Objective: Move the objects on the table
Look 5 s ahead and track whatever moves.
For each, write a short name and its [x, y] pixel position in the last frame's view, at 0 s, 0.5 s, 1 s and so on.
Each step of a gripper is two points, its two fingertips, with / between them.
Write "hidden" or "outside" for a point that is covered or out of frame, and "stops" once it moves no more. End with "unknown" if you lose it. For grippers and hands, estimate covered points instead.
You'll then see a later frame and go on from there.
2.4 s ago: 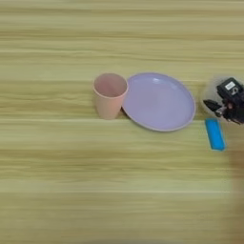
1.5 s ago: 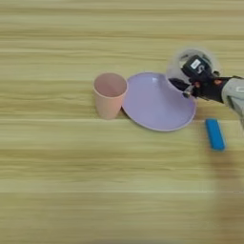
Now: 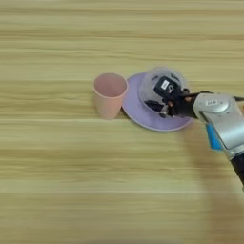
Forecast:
black robot gripper: [144, 102]/[157, 89] [143, 104]/[158, 82] [144, 101]/[165, 76] [138, 113]/[158, 87] [124, 114]/[145, 90] [114, 113]/[135, 90] [109, 111]/[130, 87] [105, 109]/[126, 86] [103, 107]/[123, 84] [100, 104]/[120, 82] [99, 101]/[118, 82]

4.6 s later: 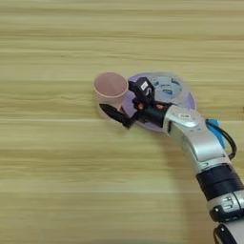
pink plastic cup: [111, 95] [111, 94] [111, 94] [134, 65] [191, 57] [212, 71] [212, 74] [212, 75] stops
black robot gripper: [99, 104]/[120, 81] [98, 101]/[117, 82] [98, 99]/[116, 82] [118, 68]/[142, 55] [174, 55]/[203, 51] [196, 67]/[225, 67] [195, 69]/[225, 69] [191, 72]/[230, 71] [190, 73]/[233, 74] [192, 81]/[236, 82] [210, 92]/[242, 93]

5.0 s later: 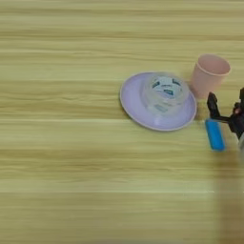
small red and white box: hidden [242, 113] [242, 113] [242, 113] [242, 112] [242, 112] [242, 109] [242, 97] hidden hidden hidden
black robot gripper: [210, 92]/[242, 93] [229, 108]/[242, 109] [234, 111]/[242, 112] [234, 108]/[242, 110] [235, 109]/[242, 109] [236, 109]/[242, 108] [236, 107]/[242, 106] [236, 97]/[242, 95] outside outside outside

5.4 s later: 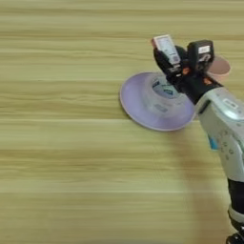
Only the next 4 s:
small red and white box: [166, 51] [138, 72] [111, 94] [104, 107] [104, 109] [105, 113] stops
black robot gripper: [154, 48]/[173, 45] [128, 71]/[145, 66] [102, 94]/[117, 87] [95, 108]/[109, 100] [95, 110]/[109, 102] [90, 112]/[111, 100] [90, 99]/[118, 83] [122, 77]/[154, 65] [178, 79]/[215, 74]

